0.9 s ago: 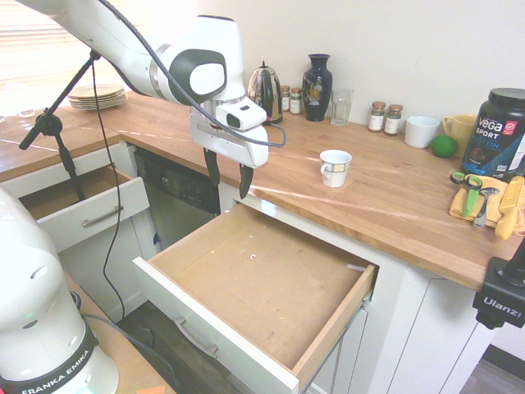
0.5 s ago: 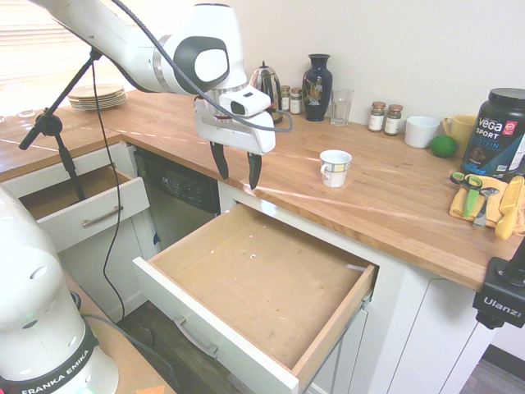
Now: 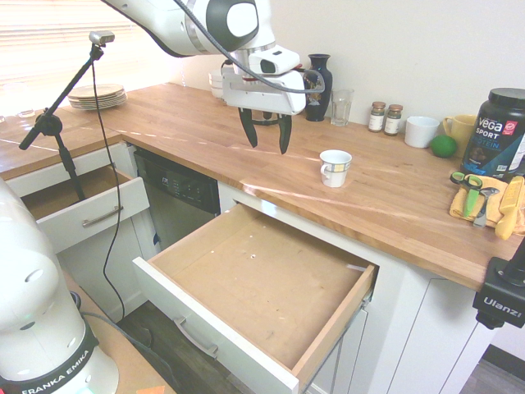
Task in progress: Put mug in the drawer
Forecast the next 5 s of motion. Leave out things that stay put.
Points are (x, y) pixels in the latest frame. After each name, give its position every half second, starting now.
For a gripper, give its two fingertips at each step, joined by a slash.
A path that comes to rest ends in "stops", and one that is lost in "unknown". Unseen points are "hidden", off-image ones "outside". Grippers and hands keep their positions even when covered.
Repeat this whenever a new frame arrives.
white patterned mug: (335, 168) (335, 168) (335, 168) (335, 168) (334, 168) (330, 169) (330, 169) (326, 168) (320, 168) (319, 167) (315, 160)
gripper: (287, 149)/(261, 143) (319, 134)/(293, 128) (332, 138)/(308, 132) (330, 149)/(307, 143) (327, 169)/(304, 161) (322, 175)/(301, 165) (323, 175)/(302, 164) (323, 174)/(302, 164) (314, 172)/(309, 169) (312, 170)/(311, 169) (307, 158)/(307, 158)

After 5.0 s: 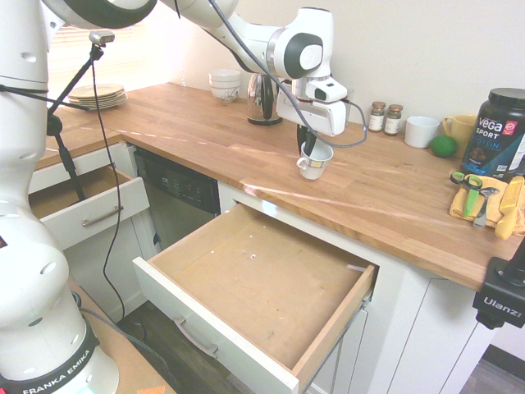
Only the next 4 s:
white patterned mug: (314, 159) (303, 148) (269, 158) (254, 212) (261, 256) (266, 282) (265, 290) stops
gripper: (306, 157)/(306, 157) (295, 146)/(295, 146) (261, 156)/(261, 156) (245, 207)/(245, 207) (251, 254)/(251, 254) (257, 276)/(257, 276) (255, 283)/(255, 283) (254, 283)/(254, 283) (257, 282)/(253, 279)

